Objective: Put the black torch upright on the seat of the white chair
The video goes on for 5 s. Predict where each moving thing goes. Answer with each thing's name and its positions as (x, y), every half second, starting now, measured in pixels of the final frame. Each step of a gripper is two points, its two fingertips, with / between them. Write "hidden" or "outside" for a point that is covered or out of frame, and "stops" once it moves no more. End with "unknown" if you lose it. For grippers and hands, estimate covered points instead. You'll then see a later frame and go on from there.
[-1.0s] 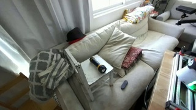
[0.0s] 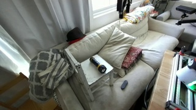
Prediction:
black and yellow torch: (98, 65) (98, 65) (98, 65) (98, 65) (98, 65) (98, 65) (98, 65) (98, 64) (98, 64) (98, 64) (94, 63)
gripper: (127, 13)/(121, 19) (108, 35)/(103, 42) (106, 36)/(101, 43) (102, 45)/(97, 50) (98, 53)/(92, 57) (97, 58)/(92, 62) (97, 61)/(93, 65) (97, 61)/(93, 64) (97, 60)/(92, 64) (96, 63)/(93, 65) (91, 61)/(89, 63)

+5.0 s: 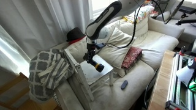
black and yellow torch: (94, 63) (92, 61) (90, 61) (89, 59) (88, 57) (88, 58) (89, 58) (91, 59) stops
gripper: (91, 61)/(89, 63) (88, 59)/(87, 61) (88, 59)/(87, 60) (85, 56)/(84, 58) (85, 54)/(85, 56) (85, 54)/(85, 57) (85, 55)/(86, 58) (88, 55)/(89, 58) (91, 57)/(95, 61) (93, 53)/(97, 56) (98, 43)/(102, 45)

